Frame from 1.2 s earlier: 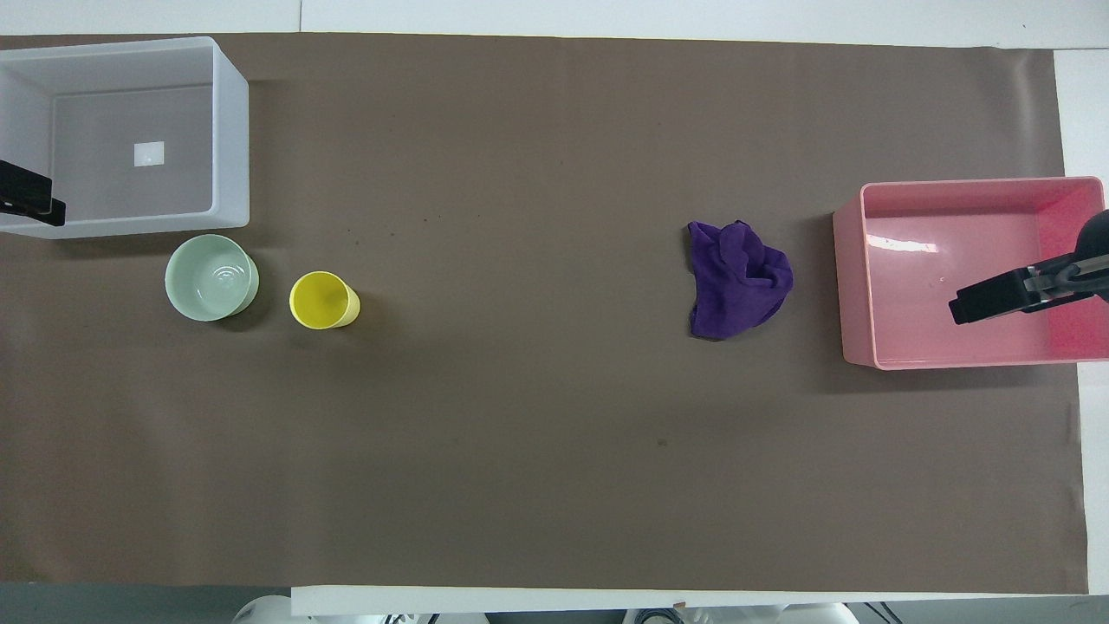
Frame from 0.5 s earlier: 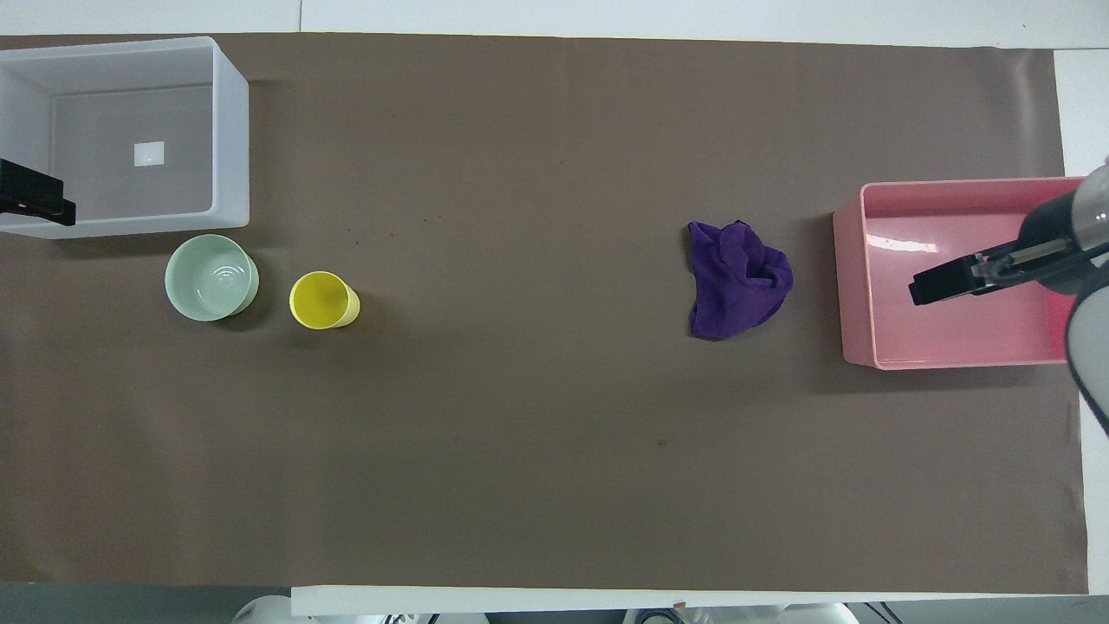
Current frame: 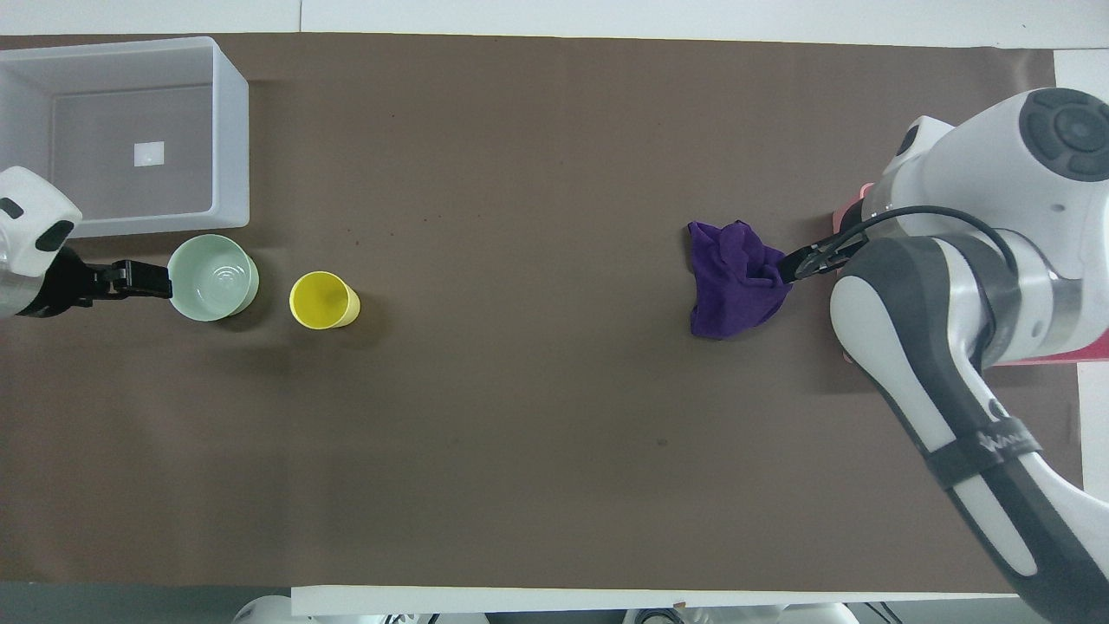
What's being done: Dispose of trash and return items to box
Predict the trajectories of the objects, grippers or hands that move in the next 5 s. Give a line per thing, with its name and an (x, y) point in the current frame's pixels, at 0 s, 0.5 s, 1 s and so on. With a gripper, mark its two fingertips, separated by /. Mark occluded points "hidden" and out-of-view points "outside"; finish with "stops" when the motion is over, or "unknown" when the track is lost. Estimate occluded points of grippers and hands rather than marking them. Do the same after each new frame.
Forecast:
pale green bowl: (211, 277) (211, 277) (211, 277) (199, 279) (183, 281) (94, 166) (128, 132) (151, 144) stops
purple cloth: (738, 279) (738, 279) (736, 279) (762, 275) (794, 271) (945, 281) (1002, 296) (957, 302) (934, 302) stops
robot's left gripper: (164, 287)/(89, 296) (206, 308)/(142, 318) (210, 304)/(164, 314) (188, 301)/(185, 302) (142, 293)/(140, 294) (47, 187)/(45, 188) (98, 150)/(96, 152) (106, 133)/(57, 158) (254, 274)/(185, 299) (311, 312)/(252, 335) (303, 315)/(283, 324)
robot's right gripper: (854, 250)/(789, 273) (796, 252)/(742, 273) (757, 262)/(730, 272) (760, 263)/(754, 265) (811, 250)/(804, 252) (973, 258)/(964, 260) (1047, 275)/(1039, 277) (971, 284)/(965, 285) (982, 280)/(943, 289) (990, 271)/(923, 283) (999, 261)/(920, 271)

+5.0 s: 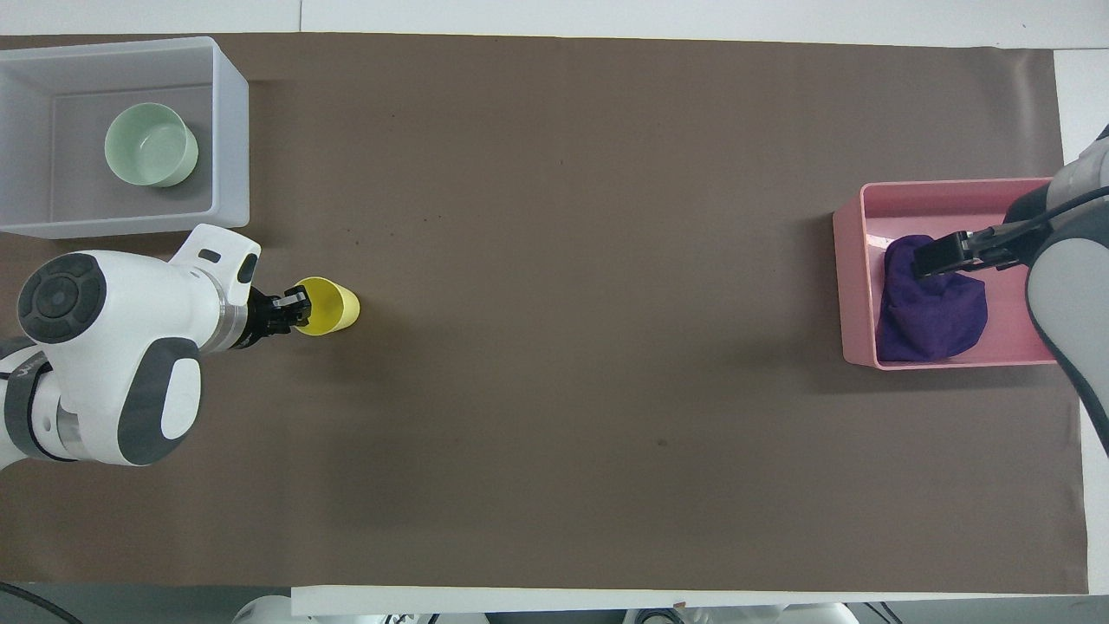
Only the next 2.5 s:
yellow cup: (324, 305) (278, 257) (103, 142) (136, 143) stops
robot's left gripper: (302, 315)/(283, 324) (278, 279)/(276, 280) (32, 146)/(29, 147) (110, 158)/(108, 160) (105, 139)/(73, 154) (85, 174)/(3, 198)
robot's right gripper: (1000, 261)/(921, 271) (1064, 277)/(975, 287) (1077, 279)/(985, 290) (1086, 272)/(992, 284) (1082, 274)/(986, 289) (1067, 277)/(971, 293)

